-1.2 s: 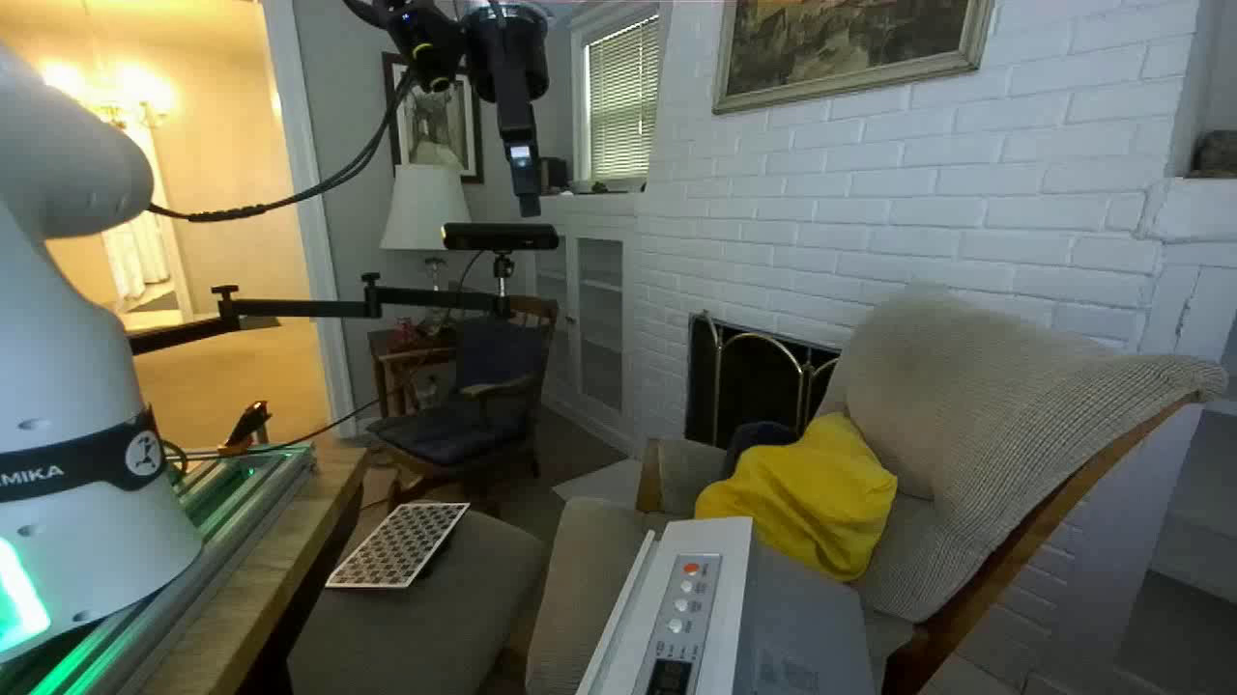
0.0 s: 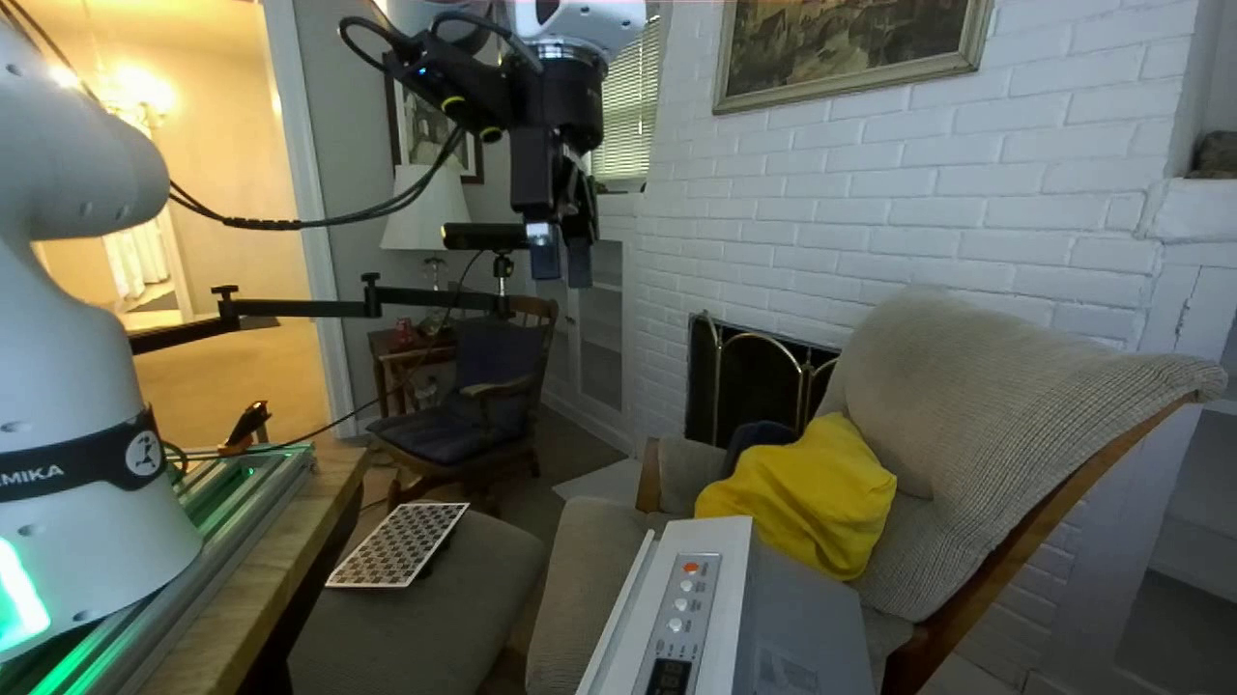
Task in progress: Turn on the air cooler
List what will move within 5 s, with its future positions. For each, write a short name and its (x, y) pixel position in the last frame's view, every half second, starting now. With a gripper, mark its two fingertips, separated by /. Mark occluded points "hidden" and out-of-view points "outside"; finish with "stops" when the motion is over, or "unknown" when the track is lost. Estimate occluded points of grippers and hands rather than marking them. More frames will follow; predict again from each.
gripper: (551, 280)/(583, 288) (558, 305)/(589, 310) (600, 373)/(625, 356) (622, 438)/(641, 406) (632, 448)/(648, 413) (647, 496)/(652, 452) (653, 522)/(651, 482) (668, 530)/(666, 517) (678, 538)/(678, 538) (682, 549)/(682, 549) (681, 556)/(681, 556)

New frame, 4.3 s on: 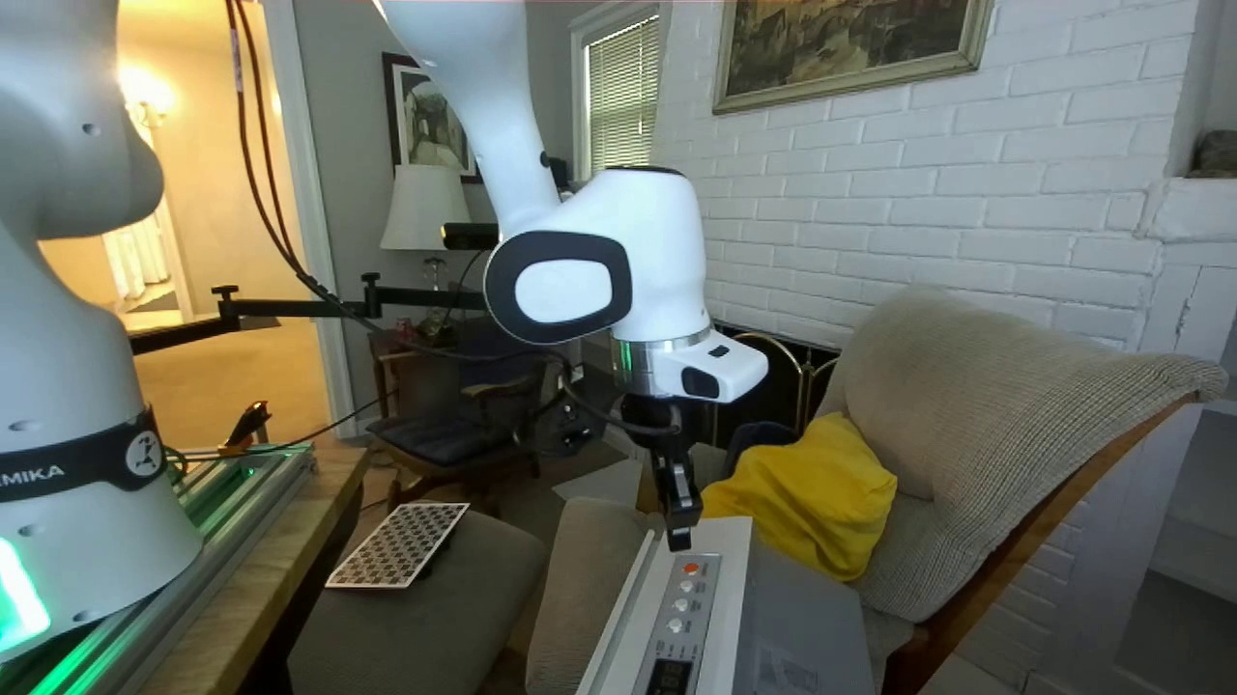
gripper: (680, 545)/(679, 545) (682, 553)/(682, 553) (683, 558)/(683, 558) (685, 562)/(685, 562) (689, 559)/(689, 558) (689, 561)/(688, 560) (689, 561)/(688, 560) (689, 561)/(688, 561) (690, 550)/(690, 550) (642, 461)/(640, 456) (618, 419)/(608, 402)

